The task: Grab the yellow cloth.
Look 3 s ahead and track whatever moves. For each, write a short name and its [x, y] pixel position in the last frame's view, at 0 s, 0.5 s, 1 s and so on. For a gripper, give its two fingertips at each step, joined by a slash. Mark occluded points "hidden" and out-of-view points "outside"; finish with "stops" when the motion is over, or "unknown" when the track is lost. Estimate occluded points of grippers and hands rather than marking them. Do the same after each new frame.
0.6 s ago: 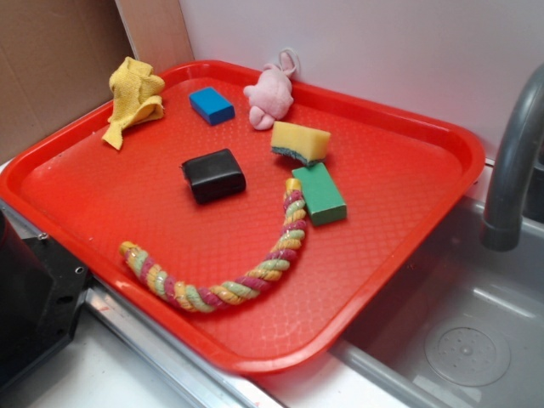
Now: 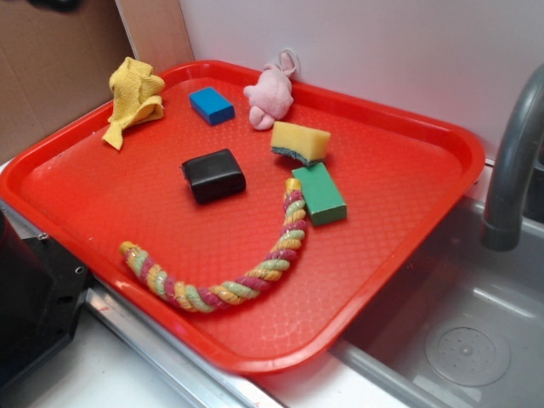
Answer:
yellow cloth: [133, 99] [133, 99] [134, 99] [134, 100] [130, 101] [116, 90] [93, 53]
robot's right gripper: outside/[64, 8] [103, 61]/[161, 55] [111, 84]/[167, 72] [116, 90]/[167, 78] [121, 99]/[153, 94] [125, 74]/[144, 73] [84, 21]/[101, 21]

